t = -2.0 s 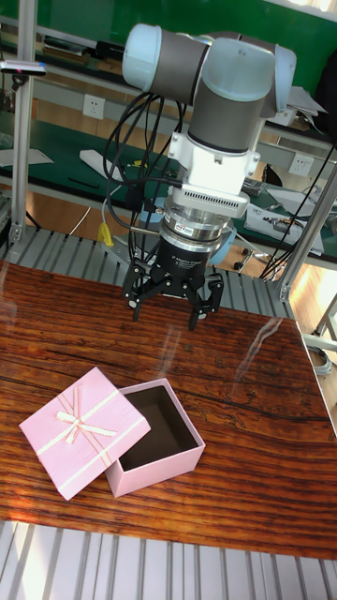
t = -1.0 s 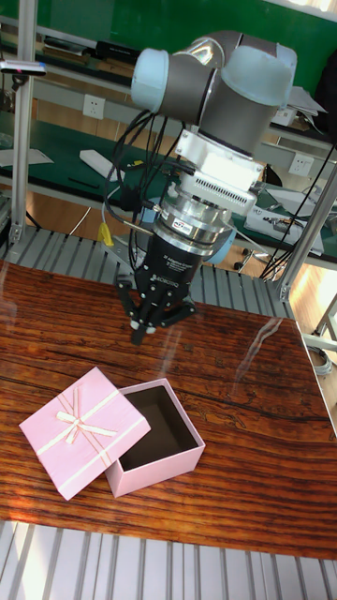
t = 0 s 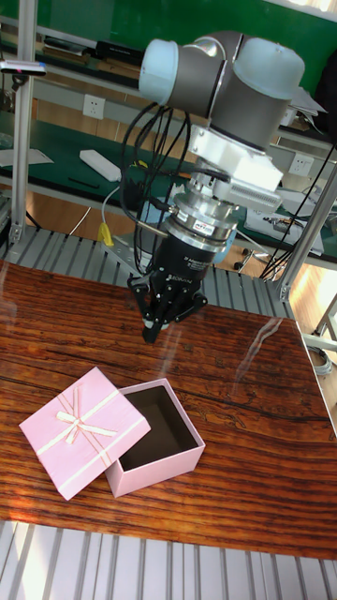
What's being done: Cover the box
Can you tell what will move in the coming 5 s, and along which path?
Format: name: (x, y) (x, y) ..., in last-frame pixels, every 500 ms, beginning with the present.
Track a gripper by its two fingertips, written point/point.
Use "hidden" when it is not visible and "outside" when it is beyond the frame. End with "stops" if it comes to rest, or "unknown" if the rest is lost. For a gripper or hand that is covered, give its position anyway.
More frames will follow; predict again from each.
black two-finger gripper: (146, 342)/(151, 343) (145, 347)/(149, 349) (143, 356)/(148, 358) (143, 368)/(149, 370) (150, 389)/(162, 393) (154, 402)/(175, 405) (149, 402)/(173, 405) (143, 401)/(166, 404) (146, 402)/(166, 405) (146, 401)/(164, 403) (138, 390)/(155, 393)

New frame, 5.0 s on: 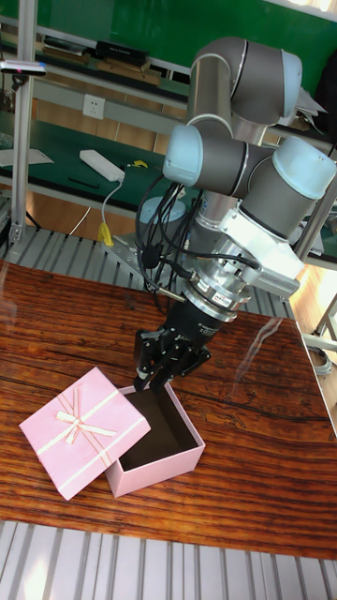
pink lid with ribbon bow: (84, 431) (84, 431) (84, 431) (84, 431) (84, 431) (83, 431) (82, 431) (80, 431) (77, 428) (76, 426) (83, 424)
black two-finger gripper: (138, 390)/(155, 393) (141, 397)/(159, 400) (144, 412)/(160, 414) (132, 409)/(155, 413) (120, 406)/(150, 412) (117, 409)/(147, 418) (117, 415)/(145, 425) (115, 420)/(142, 430) (111, 419)/(136, 429) (110, 418)/(132, 427) (115, 415)/(137, 424)

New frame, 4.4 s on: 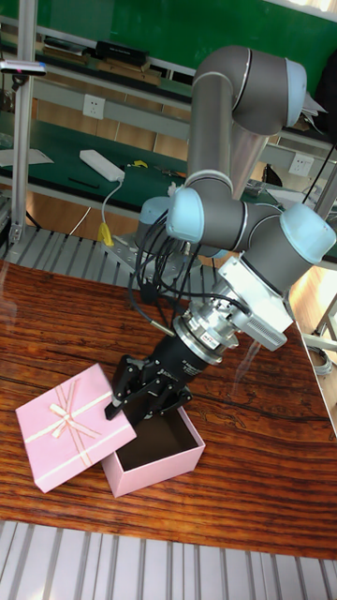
pink lid with ribbon bow: (74, 426) (82, 424) (90, 423) (85, 424) (76, 426) (61, 436) (65, 437) (77, 434) (89, 431) (103, 425) (115, 423)
black two-finger gripper: (108, 418)/(131, 428) (114, 415)/(136, 424) (120, 413)/(142, 421) (117, 413)/(138, 421) (110, 414)/(129, 422) (103, 421)/(118, 425) (108, 422)/(122, 426) (119, 420)/(133, 424) (129, 418)/(145, 423) (141, 413)/(156, 419) (150, 412)/(166, 417)

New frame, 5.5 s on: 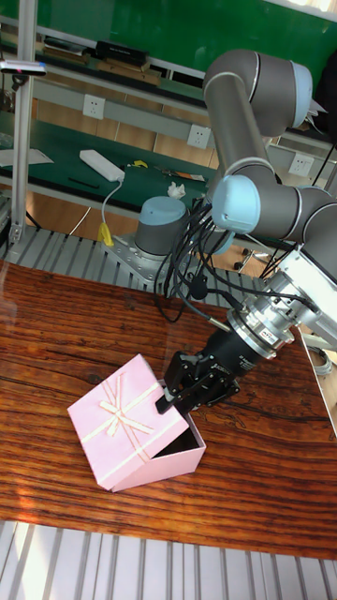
pink lid with ribbon bow: (126, 421) (122, 411) (126, 408) (132, 406) (137, 404) (144, 404) (152, 403) (158, 406) (161, 412) (164, 419) (162, 417)
pink box base: (148, 434) (145, 433) (145, 430) (145, 427) (145, 424) (152, 424) (160, 424) (166, 426) (168, 431) (170, 436) (171, 435)
black two-finger gripper: (160, 411)/(176, 416) (157, 404)/(174, 411) (160, 402)/(177, 410) (165, 402)/(181, 411) (169, 402)/(185, 411) (175, 403)/(191, 413) (182, 403)/(198, 414) (189, 411)/(209, 424) (198, 428)/(225, 445) (206, 444)/(240, 467) (217, 447)/(252, 467)

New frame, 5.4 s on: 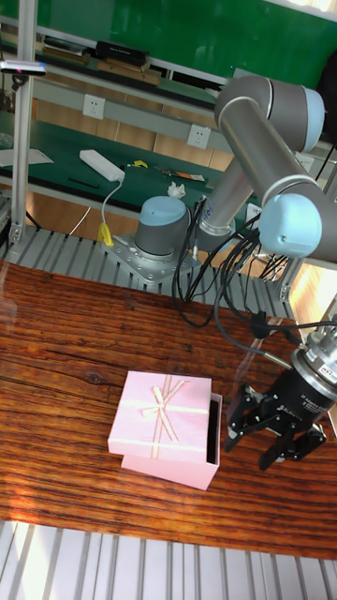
black two-finger gripper: (226, 450)/(262, 468) (222, 443)/(242, 454) (219, 437)/(222, 441) (189, 425)/(193, 429) (159, 414)/(164, 417) (127, 405)/(132, 408) (85, 403)/(90, 406) (82, 406)/(87, 409) (91, 412)/(96, 414) (100, 416)/(105, 418) (110, 419)/(115, 421)

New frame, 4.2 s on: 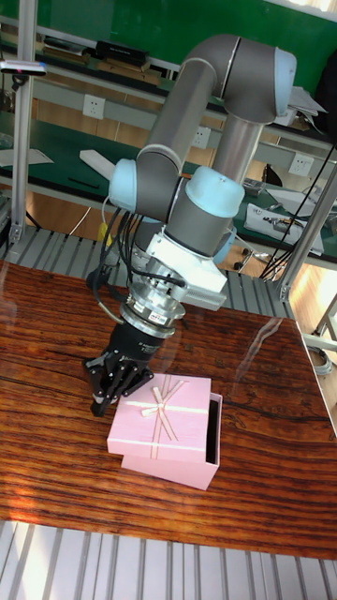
pink lid with ribbon bow: (161, 417) (164, 417) (168, 418) (174, 419) (178, 420) (179, 420) (180, 420) (180, 420) (180, 420) (182, 421) (184, 421)
pink box base: (172, 434) (172, 434) (172, 434) (173, 434) (174, 434) (176, 434) (176, 434) (176, 434) (176, 434) (179, 434) (181, 434)
black two-finger gripper: (94, 414)/(99, 416) (104, 417)/(109, 419) (113, 417)/(118, 419) (122, 412)/(126, 414) (131, 408)/(136, 409) (142, 404)/(146, 405) (156, 402)/(161, 403) (176, 405)/(180, 406) (195, 408)/(200, 408) (207, 410)/(211, 411) (211, 414)/(216, 415)

